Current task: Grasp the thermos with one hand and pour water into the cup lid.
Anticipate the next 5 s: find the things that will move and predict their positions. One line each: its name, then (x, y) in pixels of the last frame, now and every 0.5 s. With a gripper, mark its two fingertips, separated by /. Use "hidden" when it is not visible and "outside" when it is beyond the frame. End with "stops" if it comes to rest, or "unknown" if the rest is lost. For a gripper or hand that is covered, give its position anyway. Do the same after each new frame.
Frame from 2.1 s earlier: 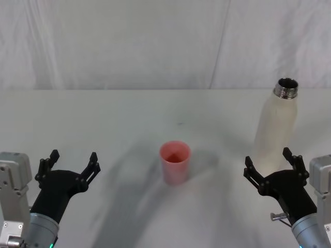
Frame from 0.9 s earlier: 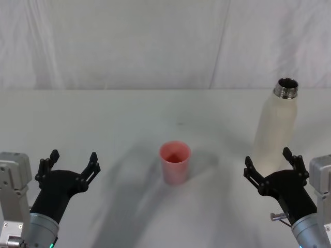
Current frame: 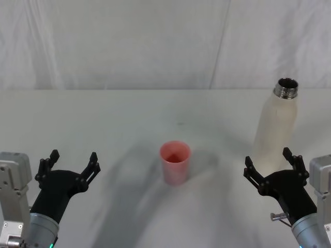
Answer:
cream thermos bottle: (275, 128) (275, 128) (275, 128) (275, 128) (275, 128) (276, 127) (275, 125) (273, 124) (273, 123) (272, 118) (270, 110)
robot's right gripper: (248, 158)/(283, 151) (251, 152)/(285, 147) (261, 143)/(295, 139) (263, 134)/(297, 130) (264, 127)/(298, 123) (263, 123)/(296, 119) (261, 119)/(293, 115) (255, 116)/(287, 112) (255, 115)/(287, 111) (256, 115)/(286, 111) (253, 108)/(283, 102)

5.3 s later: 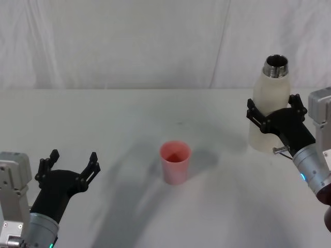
cream thermos bottle: (269, 106) (266, 96) (259, 93) (249, 96) (241, 108) (233, 120) (233, 121) (232, 124) (228, 126) (228, 123) (230, 122)
robot's right gripper: (250, 100)/(281, 91) (246, 97)/(278, 83) (235, 92)/(264, 69) (228, 106)/(250, 78) (224, 123)/(238, 94) (214, 134)/(223, 105) (215, 134)/(223, 105) (214, 136)/(220, 108) (211, 139)/(216, 111) (212, 137)/(216, 109) (214, 135)/(218, 107)

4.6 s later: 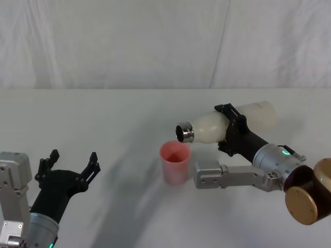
cream thermos bottle: (228, 122) (230, 121) (231, 121) (232, 121) (232, 120) (232, 118) (232, 117) (231, 117) (229, 116) (229, 106) (239, 100)
robot's right gripper: (212, 136)/(216, 108) (215, 135)/(219, 107) (216, 135)/(220, 107) (216, 134)/(220, 106) (217, 133)/(220, 105) (217, 132)/(220, 104) (216, 131)/(219, 103) (216, 131)/(219, 103) (211, 129)/(218, 100) (209, 117)/(222, 87) (217, 105)/(238, 76)

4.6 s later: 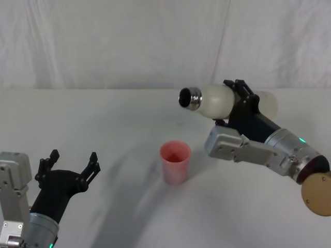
cream thermos bottle: (229, 103) (242, 99) (255, 97) (267, 98) (274, 105) (275, 116) (275, 123) (273, 123) stops
robot's right gripper: (210, 114)/(225, 84) (218, 104)/(241, 75) (231, 102)/(258, 77) (245, 99)/(276, 80) (255, 104)/(287, 89) (258, 116)/(288, 104) (255, 118)/(285, 108) (252, 116)/(281, 109) (253, 117)/(281, 110) stops

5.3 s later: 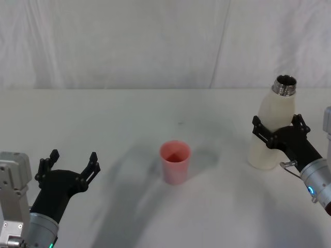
robot's right gripper: (255, 117)/(284, 111) (254, 117)/(283, 111) (254, 117)/(283, 111) (254, 118)/(283, 111) (257, 119)/(287, 112) (259, 121)/(289, 114) (261, 124)/(292, 117) (263, 135)/(295, 127) (263, 150)/(295, 141) (252, 166)/(282, 154) (242, 172)/(272, 159)

